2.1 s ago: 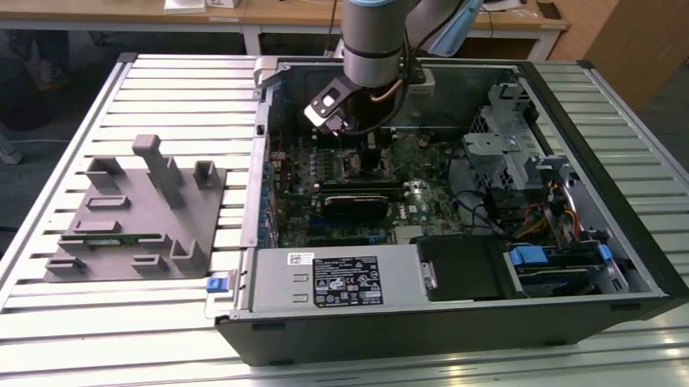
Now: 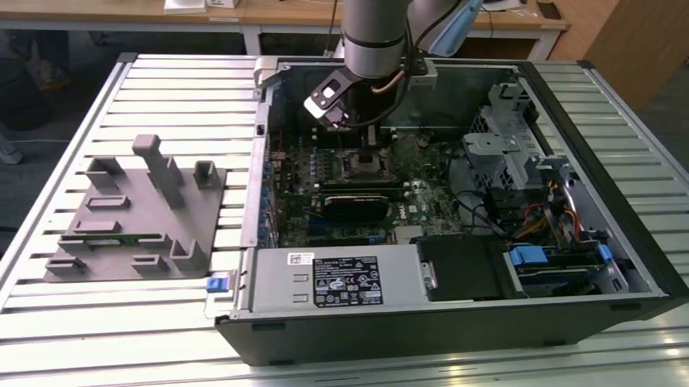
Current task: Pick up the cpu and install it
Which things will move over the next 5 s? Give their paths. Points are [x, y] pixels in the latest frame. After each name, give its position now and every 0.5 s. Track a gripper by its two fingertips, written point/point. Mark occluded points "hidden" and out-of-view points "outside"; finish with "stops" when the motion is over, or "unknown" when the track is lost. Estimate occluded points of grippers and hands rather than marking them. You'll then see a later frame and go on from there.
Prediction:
robot gripper: [366, 163]/[365, 144] [366, 162]/[365, 143] [366, 161]/[365, 141] [366, 159]/[365, 140] [366, 157]/[365, 138] [366, 156]/[365, 137] [367, 153]/[366, 134] stops

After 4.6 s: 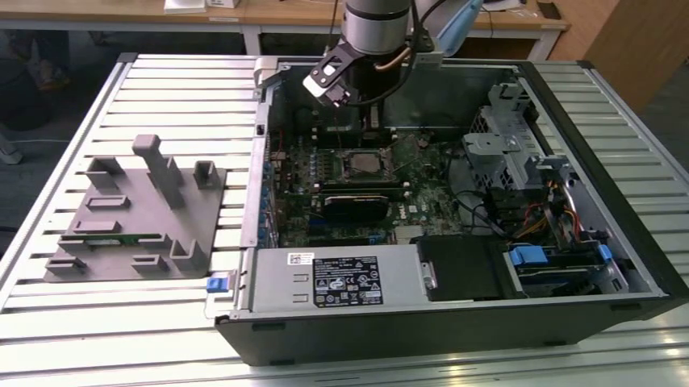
robot gripper: [367, 148]/[366, 129] [367, 148]/[366, 129] [367, 147]/[366, 128] [367, 146]/[366, 126] [367, 144]/[366, 124] [368, 141]/[367, 122] [368, 139]/[367, 120] stops

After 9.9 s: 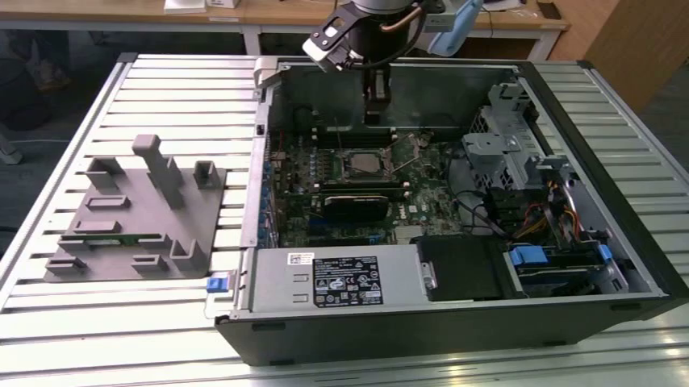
robot gripper: [372, 124]/[371, 104] [377, 124]/[376, 104] [381, 124]/[380, 104] [384, 125]/[383, 105] [387, 126]/[386, 107] [390, 127]/[389, 108] [392, 129]/[391, 110] [394, 131]/[393, 112] stops

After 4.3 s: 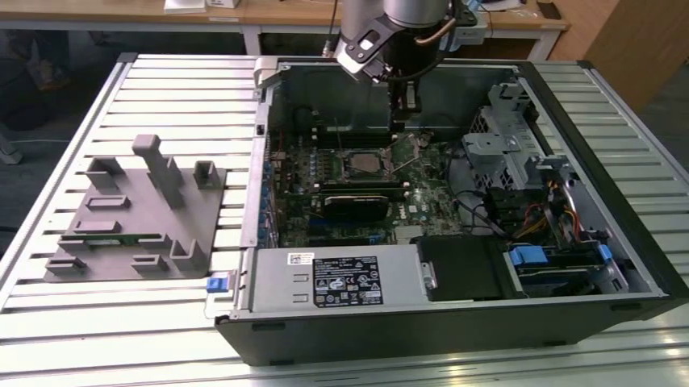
robot gripper: [397, 132]/[396, 113] [398, 132]/[397, 113] [399, 133]/[398, 113] [400, 133]/[399, 114] [401, 133]/[400, 114] [403, 133]/[402, 114] [406, 135]/[405, 115] [408, 136]/[407, 116] [410, 137]/[409, 118] [413, 138]/[412, 118] [416, 138]/[415, 119]

